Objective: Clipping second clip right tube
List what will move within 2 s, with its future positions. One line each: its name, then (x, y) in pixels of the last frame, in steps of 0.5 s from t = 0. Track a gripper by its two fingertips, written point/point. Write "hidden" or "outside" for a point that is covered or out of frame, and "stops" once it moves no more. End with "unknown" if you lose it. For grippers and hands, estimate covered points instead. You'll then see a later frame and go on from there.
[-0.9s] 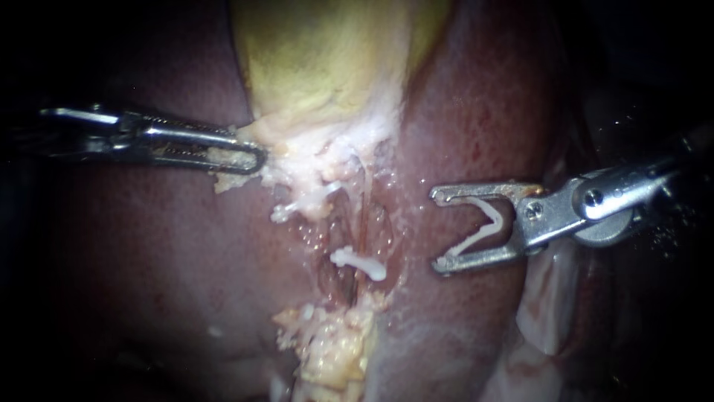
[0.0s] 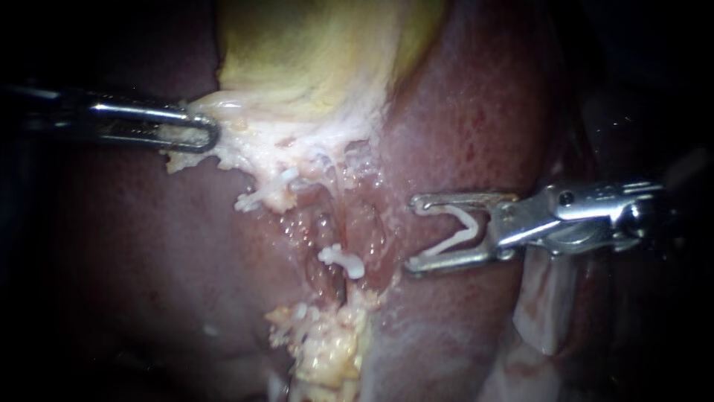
white surgical clip: (451, 236) (389, 240) (358, 241) (350, 255) (343, 265)
right gripper: (412, 203)/(406, 267) (357, 216)/(343, 268) (326, 220)/(314, 270) (315, 235)/(309, 285) (303, 255)/(302, 285)

